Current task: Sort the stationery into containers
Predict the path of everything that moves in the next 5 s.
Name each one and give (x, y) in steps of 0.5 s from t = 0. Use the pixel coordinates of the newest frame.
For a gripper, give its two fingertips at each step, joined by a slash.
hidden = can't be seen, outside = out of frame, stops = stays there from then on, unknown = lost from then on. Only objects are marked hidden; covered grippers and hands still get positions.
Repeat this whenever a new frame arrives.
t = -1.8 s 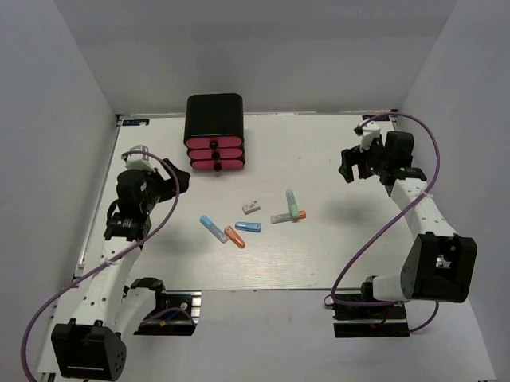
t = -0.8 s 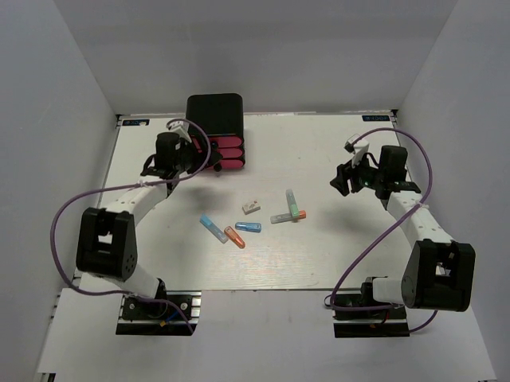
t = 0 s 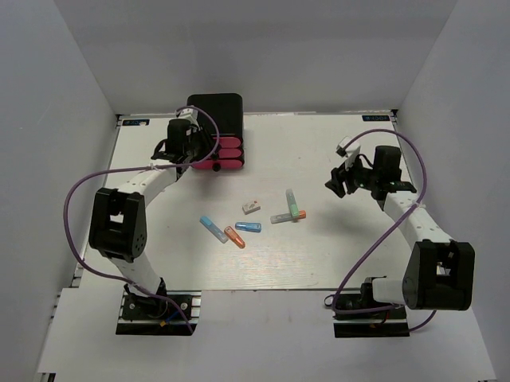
green-capped highlighter: (292, 204) (292, 204) (292, 204) (292, 204) (292, 202) (250, 148) (215, 142) hidden hidden hidden hidden
pink drawer with black knob: (214, 127) (214, 145) stops
robot's left gripper: (212, 149)/(219, 147) (206, 168)/(221, 165) (197, 173)/(216, 171) (186, 195)/(207, 191) (184, 208)/(203, 200) (188, 220)/(205, 209) (190, 222)/(206, 210) (191, 227)/(207, 214) (199, 225)/(209, 217) (207, 227)/(218, 220) (216, 225)/(221, 223)
robot's right gripper: (325, 184)/(336, 172) (311, 212)/(318, 190) (287, 201)/(296, 188) (286, 204)/(300, 196) (287, 208)/(292, 204) (250, 152)/(251, 144) (208, 147)/(209, 140) (208, 147)/(210, 130) (236, 143)/(242, 133) (278, 175)/(285, 166) (288, 181)/(296, 173)

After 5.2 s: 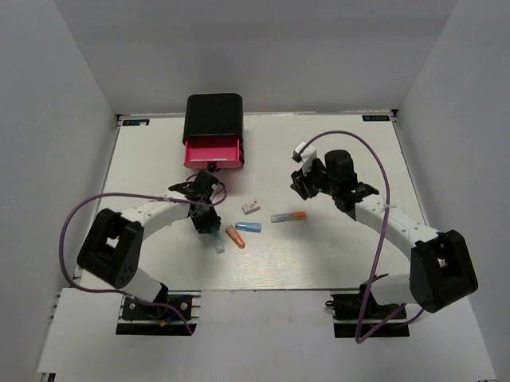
blue-capped highlighter: (216, 236) (223, 168) (217, 140) (216, 149) (214, 158) stops
orange-capped highlighter: (288, 216) (288, 216) (288, 216) (288, 216) (288, 216) (288, 216) (286, 209) (267, 175) (211, 140) (211, 152) (210, 154)
robot's left gripper: (212, 230)/(217, 228) (217, 167)/(222, 163) (211, 139)/(213, 133) (205, 145)/(211, 131) (209, 124)/(210, 123) (187, 174)/(203, 167) (192, 208)/(209, 200) (198, 211)/(213, 202) (200, 212)/(214, 202) (200, 211)/(215, 201) (215, 201)/(215, 201)
robot's right gripper: (291, 185)/(299, 177) (293, 193)/(301, 184) (298, 200)/(304, 192) (294, 217)/(303, 197) (291, 229)/(290, 208) (287, 220)/(282, 203) (289, 215)/(288, 212) (268, 176)/(267, 171) (211, 141)/(211, 135) (210, 152)/(212, 132) (256, 136)/(256, 136)

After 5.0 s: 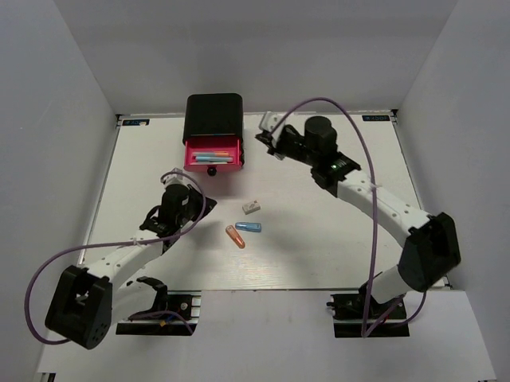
pink drawer with black knob: (213, 151) (213, 151) (214, 147) (214, 136) (214, 130) stops
pink drawer with black knob: hidden hidden hidden hidden (216, 138) (216, 138) (216, 138) (216, 138) (216, 138) (216, 140) (214, 151)
robot's left gripper: (215, 201)/(215, 201) (212, 180)/(212, 180) (212, 172)/(213, 170) (208, 161)/(209, 158) (208, 160)/(211, 153) (209, 160)/(212, 151) (209, 169)/(210, 166) (211, 167)/(216, 160) (213, 160)/(218, 153) (215, 159)/(219, 153) (211, 171)/(215, 165)
robot's right gripper: (256, 136)/(256, 136) (292, 175)/(292, 175) (296, 174)/(296, 174) (297, 174)/(297, 174) (298, 178)/(298, 178) (299, 180)/(299, 180) (300, 181)/(300, 181) (301, 182)/(301, 182) (301, 181)/(301, 181) (301, 182)/(301, 182) (293, 196)/(299, 183)

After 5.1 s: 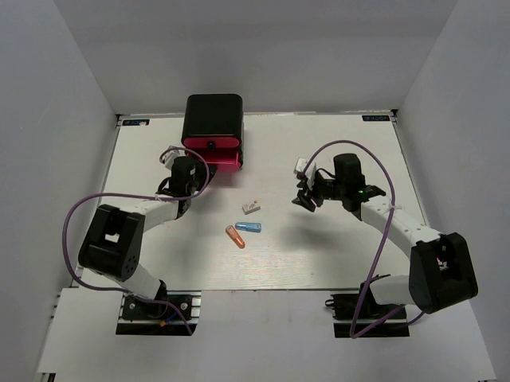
white eraser: (251, 207) (251, 207) (251, 207) (251, 208) (239, 186) (221, 154) (219, 155) (223, 160) stops
robot's left gripper: (210, 173)/(214, 167) (205, 180)/(216, 170) (192, 202)/(204, 194) (188, 218)/(201, 210) (193, 222)/(205, 213) (194, 222)/(206, 213) (193, 222)/(205, 213) (194, 222)/(206, 214) (203, 213)/(203, 213) (211, 182)/(211, 182) (213, 175)/(213, 175)
robot's right gripper: (292, 201)/(297, 186) (278, 212)/(274, 196) (260, 211)/(254, 197) (254, 208)/(251, 202) (252, 194)/(250, 187) (225, 156)/(225, 148) (221, 157)/(222, 149) (225, 160)/(226, 150) (230, 153)/(230, 153) (278, 171)/(278, 171) (291, 170)/(291, 170)

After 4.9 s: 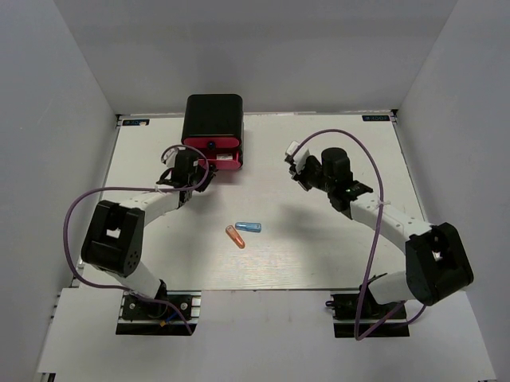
pink drawer with black knob: (214, 150) (215, 144) (216, 140) (217, 138) (217, 138) (217, 138) (217, 138) (217, 138) (217, 138) (214, 139) (213, 139)
pink drawer with black knob: hidden (217, 150) (218, 149) (218, 149) (218, 149) (218, 149) (218, 149) (218, 148) (218, 149) (214, 162) (213, 168)
robot's left gripper: (213, 175)/(213, 175) (214, 168)/(214, 168) (212, 173)/(217, 164) (213, 168)/(215, 164) (214, 180)/(216, 177) (217, 175)/(220, 168) (219, 171)/(223, 163) (217, 170)/(221, 164) (217, 170)/(220, 164) (211, 184)/(214, 178) (205, 195)/(215, 182)
robot's right gripper: (290, 171)/(290, 171) (294, 169)/(294, 169) (296, 171)/(296, 171) (296, 173)/(296, 173) (297, 174)/(297, 174) (299, 176)/(299, 176) (301, 176)/(301, 176) (301, 176)/(301, 176) (301, 176)/(301, 176) (299, 177)/(299, 177) (288, 217)/(289, 195)

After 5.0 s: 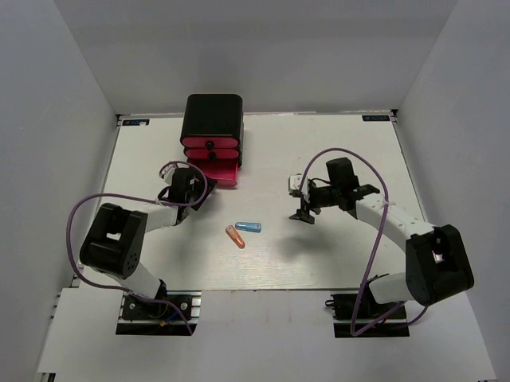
short translucent blue tube: (248, 227) (248, 227) (247, 227) (242, 219) (215, 173) (216, 173) (220, 175) stops
short translucent orange tube: (235, 237) (235, 237) (235, 237) (234, 237) (234, 237) (234, 237) (234, 237) (235, 237) (240, 237) (227, 190) (218, 173)
robot's left gripper: (205, 195)/(215, 182) (195, 192)/(206, 181) (187, 218)/(197, 208) (189, 227)/(199, 216) (193, 230)/(203, 219) (197, 234)/(207, 223) (212, 228)/(223, 218) (228, 236)/(243, 228) (236, 235)/(242, 232) (220, 187)/(224, 182) (210, 169)/(212, 163)
robot's right gripper: (288, 217)/(289, 195) (270, 240)/(266, 222) (253, 231)/(253, 217) (246, 218)/(246, 211) (219, 171)/(219, 164) (223, 177)/(223, 164) (251, 168)/(253, 162) (280, 189)/(286, 179) (288, 188)/(295, 178) (290, 196)/(296, 187) (293, 197)/(298, 188)

